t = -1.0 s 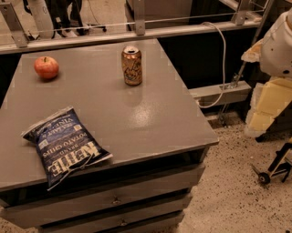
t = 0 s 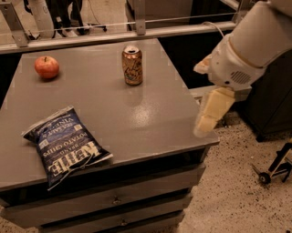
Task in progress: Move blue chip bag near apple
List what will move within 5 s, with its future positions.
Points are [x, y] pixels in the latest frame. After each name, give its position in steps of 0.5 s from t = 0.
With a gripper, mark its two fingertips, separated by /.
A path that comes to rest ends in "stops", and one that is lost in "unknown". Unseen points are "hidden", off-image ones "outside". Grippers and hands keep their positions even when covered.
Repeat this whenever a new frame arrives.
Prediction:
blue chip bag: [65, 146] [65, 146] [65, 146] [65, 146] [65, 146] [65, 146] [65, 146] [69, 129] [73, 112] [81, 90] [83, 83]
robot gripper: [199, 133]/[195, 69] [157, 133]/[158, 76] [142, 132]/[146, 77] [117, 138]/[125, 87] [91, 144]/[105, 97] [77, 149]/[94, 104] [67, 153]/[85, 111] [69, 136]/[81, 106] [72, 118]/[77, 102] [79, 95]/[84, 81] [81, 88]/[86, 74]

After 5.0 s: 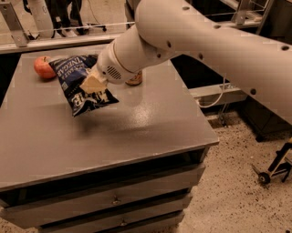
blue chip bag: [83, 83] [91, 65] [87, 56] [81, 56] [77, 56] [75, 59] [75, 61] stops
robot gripper: [81, 88]/[86, 74] [88, 69]/[93, 57] [84, 61]/[89, 50] [78, 60]/[83, 50] [73, 59]/[78, 49] [68, 61]/[75, 49] [58, 67]/[77, 43] [62, 65]/[84, 36] [79, 61]/[103, 28] [97, 60]/[125, 21] [105, 62]/[135, 20]

